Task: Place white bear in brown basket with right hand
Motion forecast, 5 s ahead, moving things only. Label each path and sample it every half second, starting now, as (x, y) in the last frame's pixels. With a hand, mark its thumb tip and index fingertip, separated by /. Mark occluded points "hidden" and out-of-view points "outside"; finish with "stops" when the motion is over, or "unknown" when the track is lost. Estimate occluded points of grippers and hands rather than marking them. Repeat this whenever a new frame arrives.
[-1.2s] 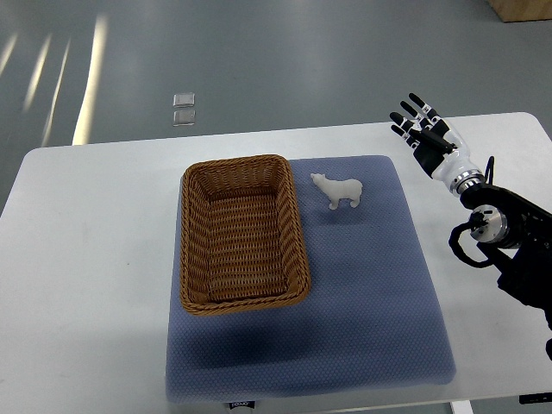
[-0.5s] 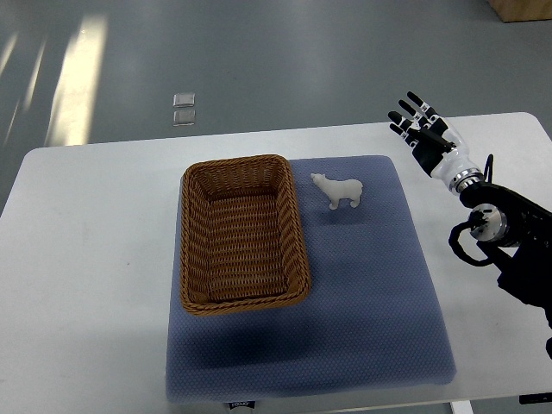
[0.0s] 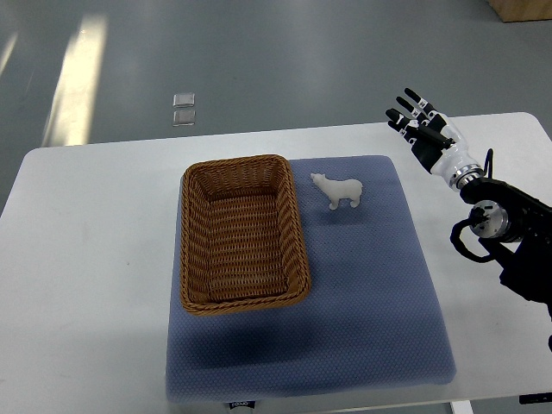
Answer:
white toy bear: (337, 191) (337, 191) (337, 191) (337, 191) (337, 191) (337, 191) (338, 190) (340, 185) (340, 162) (311, 142) (258, 169)
white and black robot hand: (406, 129)/(389, 123) (378, 136)/(377, 128) (351, 146)/(364, 133) (348, 173)/(345, 137) (348, 197)/(327, 144) (346, 208)/(319, 164) (343, 207)/(323, 173) (337, 200)/(330, 171) (336, 178)/(330, 149) (310, 159)/(301, 128) (263, 186)/(245, 156)

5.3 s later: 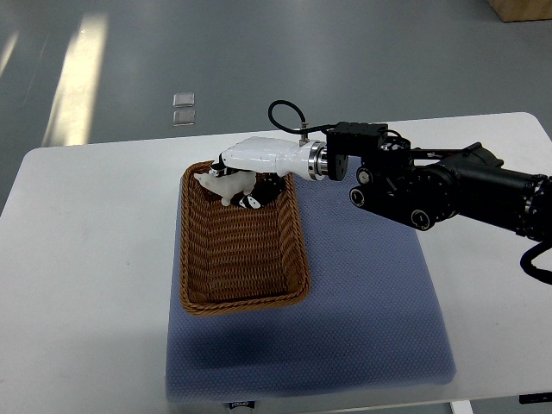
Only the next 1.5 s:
white toy bear: (227, 185) (220, 199) stops
white and black robot hand: (235, 203)/(212, 173) (258, 191)/(220, 139) (316, 127)/(325, 79) (371, 112)/(399, 101)

